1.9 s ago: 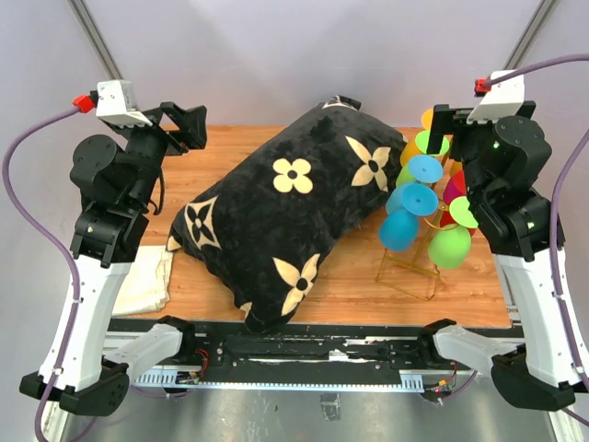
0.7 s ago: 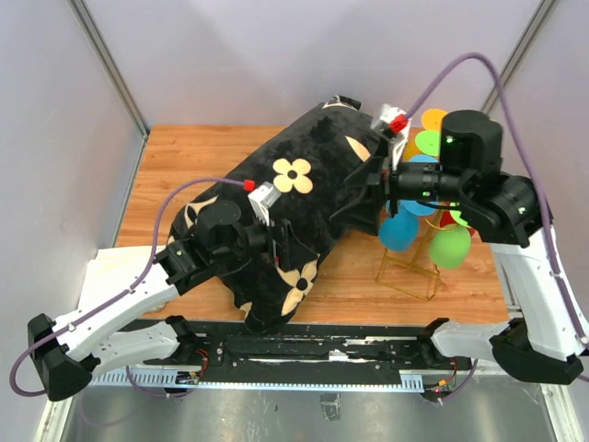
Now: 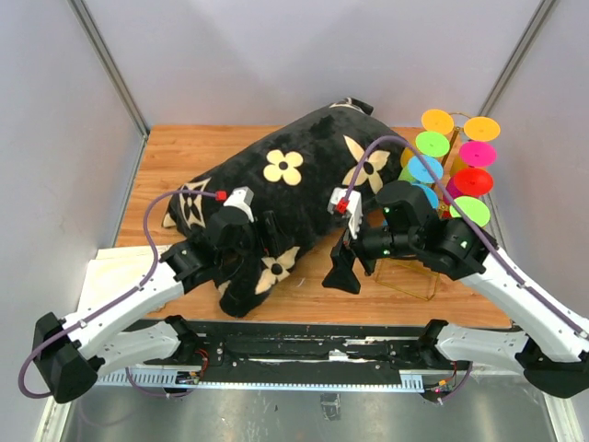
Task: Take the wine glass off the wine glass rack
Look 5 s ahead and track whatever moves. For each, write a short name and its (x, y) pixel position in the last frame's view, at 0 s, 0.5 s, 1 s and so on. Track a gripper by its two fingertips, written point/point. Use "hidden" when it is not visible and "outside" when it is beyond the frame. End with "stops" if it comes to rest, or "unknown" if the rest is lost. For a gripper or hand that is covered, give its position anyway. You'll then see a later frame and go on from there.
black flower-patterned pillow: (283, 195) (282, 181) (283, 182) (283, 166) (283, 152) (283, 142) stops
robot's left gripper: (260, 243)/(289, 240) (242, 215)/(272, 210) (230, 220)/(259, 213) (202, 225)/(230, 215) (202, 232)/(230, 221) (214, 240)/(240, 228) (217, 241)/(244, 229) (218, 236)/(246, 222) (216, 217)/(242, 202) (224, 208)/(250, 195) (227, 200)/(252, 189)
robot's right gripper: (323, 283)/(334, 250) (314, 302)/(328, 268) (304, 254)/(330, 232) (298, 213)/(326, 199) (282, 188)/(308, 175) (268, 182)/(294, 168) (277, 187)/(306, 167) (304, 249)/(329, 228) (333, 270)/(360, 252) (345, 274)/(373, 259) (355, 278)/(383, 263)

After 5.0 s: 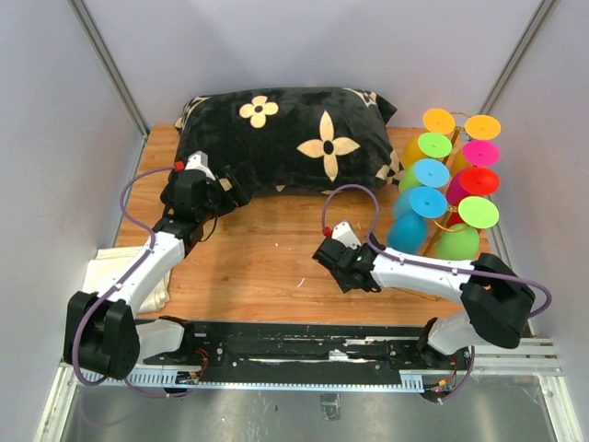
gold wire glass rack: (440, 214) (440, 214) (440, 214) (440, 214) (440, 214) (440, 214) (434, 210) (433, 202) (433, 195) stops
blue wine glass: (413, 224) (412, 224) (412, 224) (412, 224) (414, 224) (416, 224) (415, 225) (414, 216) (415, 208) (413, 200) (400, 188)
blue wine glass: (417, 194) (417, 194) (417, 194) (417, 194) (417, 194) (417, 194) (411, 191) (412, 182) (415, 173) (417, 170) (416, 168)
green wine glass: (464, 236) (464, 236) (464, 236) (464, 236) (464, 236) (464, 236) (458, 231) (456, 222) (455, 214) (455, 210) (450, 211)
green wine glass: (421, 169) (421, 169) (421, 169) (421, 169) (421, 169) (421, 169) (419, 166) (424, 158) (429, 151) (432, 148) (432, 147)
red wine glass: (469, 204) (469, 204) (469, 204) (469, 204) (469, 204) (469, 204) (462, 202) (464, 195) (467, 188) stops
pink wine glass: (469, 177) (469, 177) (469, 177) (469, 177) (469, 177) (469, 177) (466, 175) (470, 170) (474, 164) stops
orange wine glass: (424, 144) (424, 144) (424, 144) (424, 144) (424, 144) (424, 144) (425, 141) (432, 135) (439, 129) stops
orange wine glass: (472, 151) (472, 151) (472, 151) (472, 151) (472, 151) (472, 151) (472, 151) (480, 146) (486, 141) stops
robot's left gripper: (227, 200)/(252, 189) (223, 209)/(248, 198) (223, 211)/(248, 200) stops
robot's right gripper: (353, 277)/(382, 261) (354, 288)/(384, 273) (361, 293)/(391, 281) (361, 274)/(392, 266) (361, 261)/(392, 258) (362, 261)/(393, 260) (349, 259)/(380, 263) (350, 249)/(380, 254) (358, 236)/(388, 240) (351, 243)/(381, 240) (342, 257)/(372, 246)

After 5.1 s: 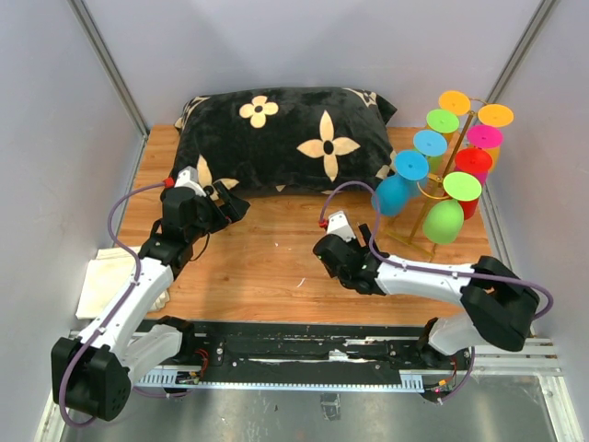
blue wine glass: (416, 168) (416, 168) (416, 168) (416, 168) (416, 168) (416, 166) (416, 156) (414, 154) (412, 158) (407, 161) (397, 184)
robot's left gripper: (223, 215)/(247, 203) (232, 198)/(254, 188) (285, 181)/(305, 177) (357, 163)/(377, 161) (381, 172)/(400, 170) (394, 166)/(406, 164) (403, 161)/(404, 161) (405, 157)/(405, 157) (399, 152)/(399, 152) (395, 149)/(395, 149) (388, 149)/(388, 149)
robot's right gripper: (338, 257)/(368, 245) (318, 233)/(351, 213) (364, 185)/(408, 168) (441, 161)/(492, 161) (454, 175)/(506, 179) (443, 179)/(492, 182) (448, 182)/(498, 187) (456, 171)/(505, 178) (459, 181)/(509, 190) (456, 183)/(505, 191) (455, 184)/(504, 192)

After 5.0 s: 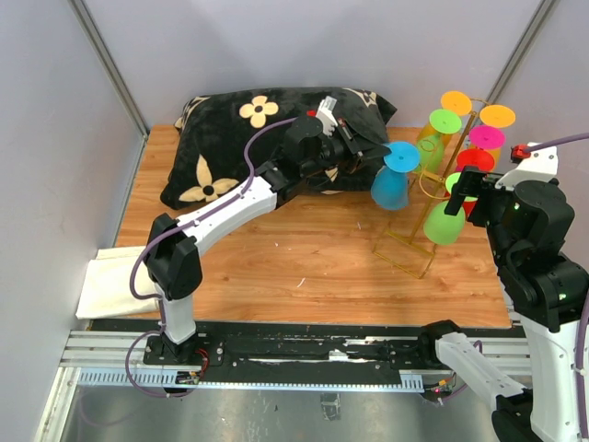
blue wine glass: (393, 179) (383, 176) (366, 168) (342, 180) (322, 204) (303, 220) (291, 235) (281, 236) (278, 259) (276, 264) (282, 264)
robot's left gripper: (388, 149)/(388, 149) (377, 150)/(377, 150) (359, 144)/(359, 144) (335, 164)/(336, 164) (313, 198)/(313, 198) (291, 211)/(291, 211) (270, 230)/(276, 233) (220, 220)/(244, 219) (226, 211)/(257, 206) (261, 214)/(280, 217) (272, 241)/(282, 247)
robot's right gripper: (455, 184)/(504, 192) (446, 185)/(494, 189) (420, 185)/(463, 180) (379, 189)/(405, 174) (338, 204)/(352, 193) (311, 226)/(316, 221) (293, 255)/(293, 255) (287, 270)/(287, 268) (297, 295)/(297, 294) (298, 296)/(298, 295) (304, 296)/(304, 295)

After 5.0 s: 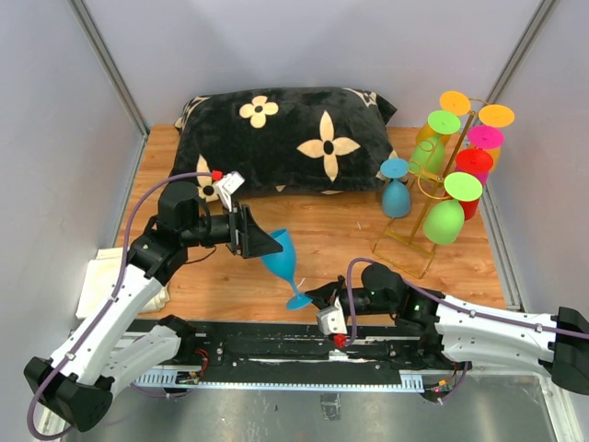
blue wine glass: (283, 264) (283, 269) (265, 248) (235, 231) (215, 220) stops
robot's left gripper: (272, 242)/(282, 248) (282, 254)/(282, 255) (269, 240)/(269, 240) (241, 215)/(241, 215) (224, 203)/(224, 203) (223, 208)/(223, 208) (221, 207)/(222, 207) (217, 209)/(227, 207) (209, 190)/(240, 185) (282, 181)/(304, 176) (349, 187)/(369, 178)
robot's right gripper: (304, 296)/(304, 295) (310, 295)/(309, 293) (313, 297)/(311, 279) (316, 299)/(317, 266) (316, 300)/(319, 264) (311, 299)/(317, 258) (309, 298)/(316, 257) (310, 296)/(317, 256) (318, 323)/(315, 280) (346, 358)/(331, 320) (368, 366)/(354, 325)

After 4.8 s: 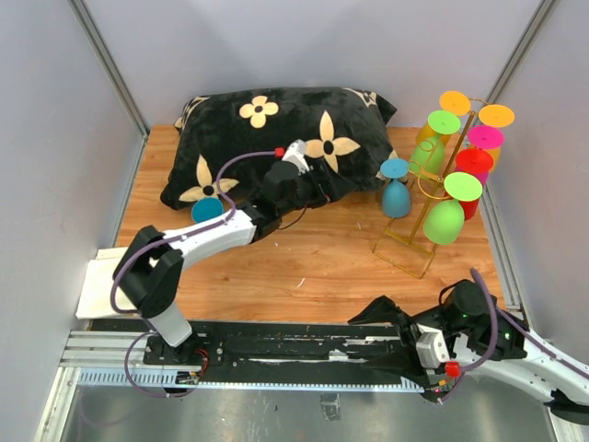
gold wire glass rack: (433, 192) (433, 192) (433, 192) (433, 192) (428, 190) (423, 190) stops
blue wine glass: (396, 190) (396, 190) (396, 190) (396, 190) (393, 188) (388, 188) (381, 189) (373, 198) (368, 218) (362, 238) (372, 241)
green wine glass: (449, 211) (449, 211) (449, 211) (449, 211) (443, 210) (436, 209) (434, 209) stops
green wine glass: (432, 146) (432, 146) (432, 146) (432, 146) (430, 145) (424, 145) stops
red wine glass: (467, 186) (467, 186) (467, 186) (467, 186) (462, 185) (456, 184) stops
pink wine glass: (477, 160) (477, 160) (477, 160) (477, 160) (474, 161) (469, 161) stops
robot's left gripper: (333, 192)/(354, 185) (365, 186)/(382, 171) (383, 181)/(393, 167) (390, 177)/(395, 168) (396, 170)/(396, 170) (389, 178)/(389, 178) (386, 175)/(387, 175) (376, 176)/(376, 176) (358, 192)/(358, 192) (355, 231)/(355, 230) (379, 232)/(379, 232)
robot's right gripper: (362, 365)/(348, 324) (389, 365)/(380, 321) (397, 360)/(389, 316) (396, 360)/(388, 315) (379, 327)/(383, 283) (371, 247)/(399, 220) (375, 238)/(407, 219) (374, 240)/(405, 220) (373, 246)/(404, 227) (372, 247)/(402, 230) (376, 247)/(406, 231)

